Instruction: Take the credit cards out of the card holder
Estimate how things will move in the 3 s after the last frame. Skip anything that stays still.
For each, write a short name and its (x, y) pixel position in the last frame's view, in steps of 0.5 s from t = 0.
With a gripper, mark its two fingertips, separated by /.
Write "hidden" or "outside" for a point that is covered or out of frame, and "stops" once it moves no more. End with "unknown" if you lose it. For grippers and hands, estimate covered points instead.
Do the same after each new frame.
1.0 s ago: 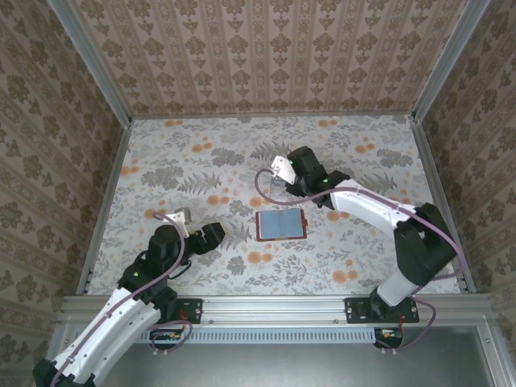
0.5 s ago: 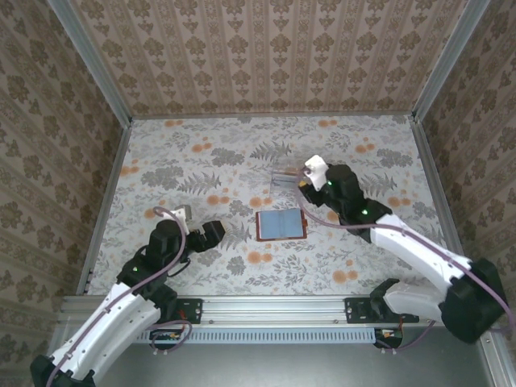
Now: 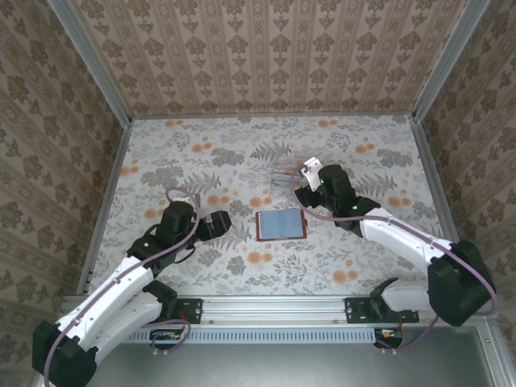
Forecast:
robot's left gripper: (202, 224)/(226, 217) (202, 224)/(226, 217) (202, 224)/(226, 217) (201, 223)/(225, 216) (183, 196)/(211, 187) (133, 187)/(163, 179) (138, 196)/(166, 188)
robot's right gripper: (298, 187)/(318, 174) (287, 185)/(304, 168) (289, 178)/(306, 162) (296, 172)/(318, 158) (329, 180)/(361, 175) (352, 190)/(382, 193) (354, 178)/(383, 181)

